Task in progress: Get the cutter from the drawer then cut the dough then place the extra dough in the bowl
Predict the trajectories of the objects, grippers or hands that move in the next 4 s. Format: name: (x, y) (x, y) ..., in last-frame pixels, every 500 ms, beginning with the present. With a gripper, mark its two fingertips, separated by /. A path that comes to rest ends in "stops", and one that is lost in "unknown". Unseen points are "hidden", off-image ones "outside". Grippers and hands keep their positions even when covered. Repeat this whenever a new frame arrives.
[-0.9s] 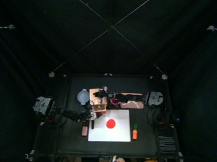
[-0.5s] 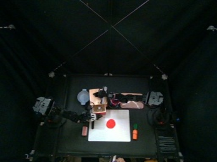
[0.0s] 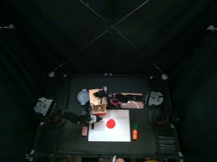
round metal dough cutter: (100, 109) (100, 109) (99, 109) (99, 109) hidden hidden hidden hidden (113, 113)
left gripper: (102, 118)/(102, 119) (97, 118)/(97, 119) (91, 105)/(90, 108) (88, 97)/(87, 101) (87, 95)/(88, 100) (86, 93)/(88, 98) (85, 92)/(88, 97) (84, 91)/(87, 96) (84, 90)/(87, 94)
right gripper: (93, 95)/(93, 94) (93, 94)/(93, 93) (95, 103)/(95, 101) (97, 108)/(97, 105) (97, 109)/(97, 106) (98, 109)/(98, 107) (101, 110)/(101, 109) (105, 111)/(105, 110) (110, 112)/(110, 111)

